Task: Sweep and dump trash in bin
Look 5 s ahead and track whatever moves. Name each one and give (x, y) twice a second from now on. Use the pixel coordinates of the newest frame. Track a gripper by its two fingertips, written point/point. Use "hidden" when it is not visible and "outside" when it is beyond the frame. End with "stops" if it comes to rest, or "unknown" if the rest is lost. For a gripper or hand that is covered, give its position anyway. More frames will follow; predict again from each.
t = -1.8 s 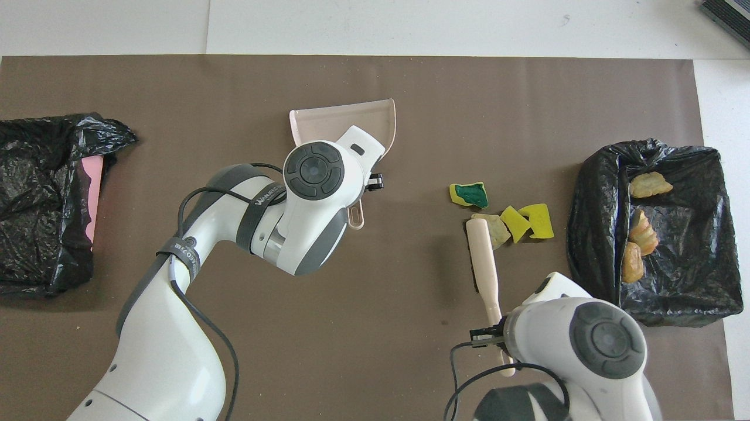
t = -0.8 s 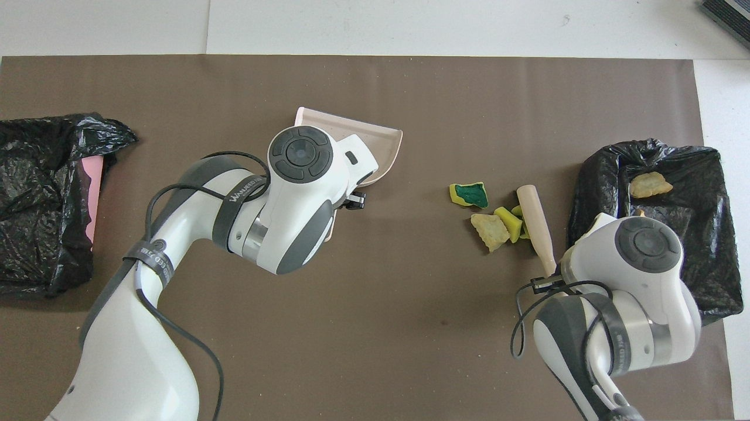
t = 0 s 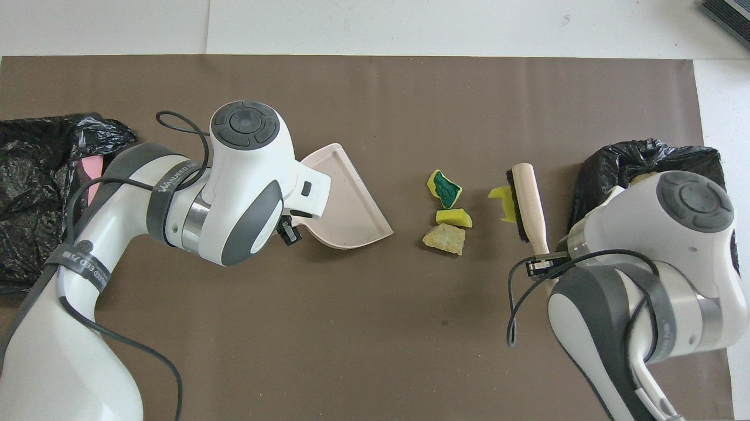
beige dustpan: (334, 205) (335, 210) (357, 233) (356, 235) (355, 236) (355, 236) (354, 239) (353, 239) (338, 234) (318, 228) (189, 219)
beige hand brush: (537, 233) (553, 235) (467, 266) (449, 267) (453, 250) (493, 212) (437, 263) (412, 271) (464, 246) (464, 259) (404, 322)
green and yellow sponge piece: (444, 189) (444, 189) (437, 192) (430, 193) (429, 194) (429, 196) (385, 208) (368, 214) (357, 209) (340, 204) (216, 193)
yellow sponge piece: (454, 218) (454, 218) (417, 214) (409, 214) (400, 214) (400, 214) (351, 225) (336, 228) (323, 220) (304, 215) (175, 204)
yellow sponge piece: (505, 203) (523, 207) (445, 236) (426, 239) (412, 239) (415, 241) (400, 252) (377, 261) (367, 246) (349, 241) (223, 235)
tan bread piece: (444, 239) (444, 239) (423, 244) (400, 250) (374, 251) (374, 251) (370, 257) (351, 263) (337, 255) (317, 250) (187, 245)
robot's left gripper: (283, 231)/(276, 219) (294, 247)/(290, 233) (300, 257)/(296, 243) (299, 261)/(295, 247) (299, 261)/(295, 248) (299, 262)/(295, 248) (297, 266)/(293, 252) (296, 265)/(292, 251) (278, 254)/(275, 240) (185, 245)/(183, 228) (10, 248)/(7, 230)
robot's right gripper: (553, 274)/(540, 275) (533, 286)/(520, 289) (483, 303)/(471, 305) (450, 313)/(438, 314) (508, 266)/(495, 269) (508, 246)/(497, 251) (451, 302)/(440, 307) (436, 308)/(424, 311) (487, 284)/(474, 287) (433, 344)/(419, 345) (413, 374)/(400, 374)

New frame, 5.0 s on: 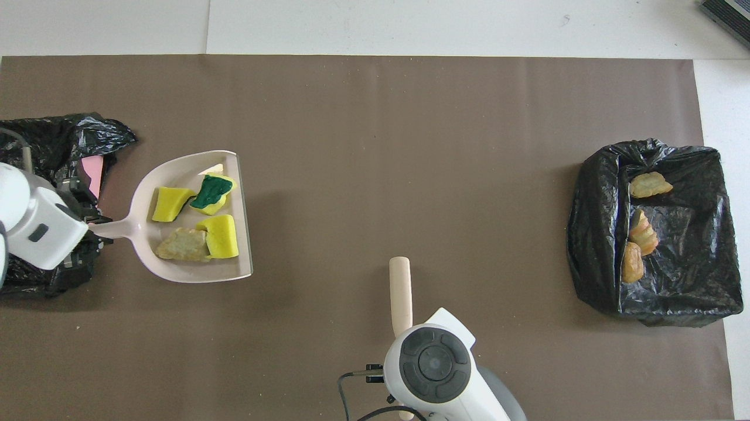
beige dustpan: (185, 219) (24, 213) (0, 214) hidden hidden (64, 187) (112, 180) (199, 162) (281, 154) (359, 151) (388, 147)
green and yellow sponge piece: (212, 193) (30, 184) hidden hidden (29, 221) (28, 223) (29, 221) hidden hidden (29, 221) (29, 221)
yellow sponge piece: (219, 235) (42, 232) (3, 236) (9, 226) (1, 223) (1, 223) (1, 223) hidden hidden (1, 223) (1, 223)
tan bread piece: (183, 244) hidden hidden hidden (16, 262) (16, 262) (16, 262) hidden hidden (16, 262) (16, 262)
robot's left gripper: (5, 248)/(2, 231) outside outside outside outside outside (95, 227)/(80, 216) (252, 216)/(236, 211) (343, 206)/(328, 205) (382, 185)/(367, 185) (399, 192)/(384, 193)
robot's right gripper: (413, 374)/(400, 374) (405, 373)/(392, 373) (396, 370)/(384, 371) (411, 334)/(366, 336) (449, 267)/(402, 271) (468, 243)/(415, 250) (519, 221)/(457, 222) (542, 216)/(479, 219) (710, 192)/(642, 191) (745, 205)/(676, 203) (743, 208)/(673, 211)

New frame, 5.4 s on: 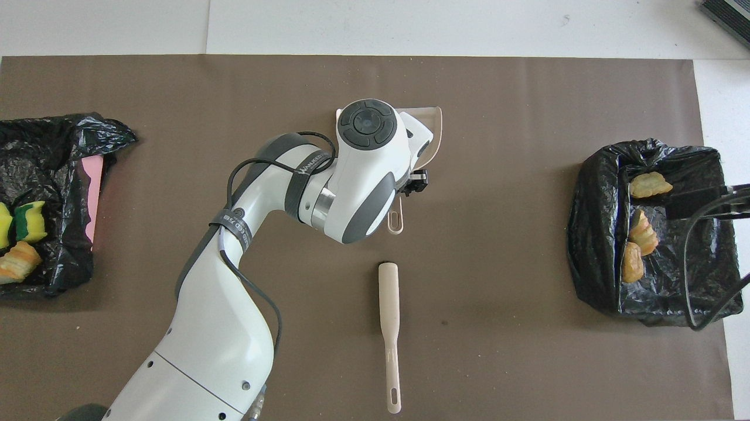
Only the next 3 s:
robot's left gripper: (410, 190)/(373, 193) (358, 199)/(309, 203) (219, 202)/(160, 200) (71, 227)/outside (44, 219)/outside (39, 217)/outside (30, 214)/outside

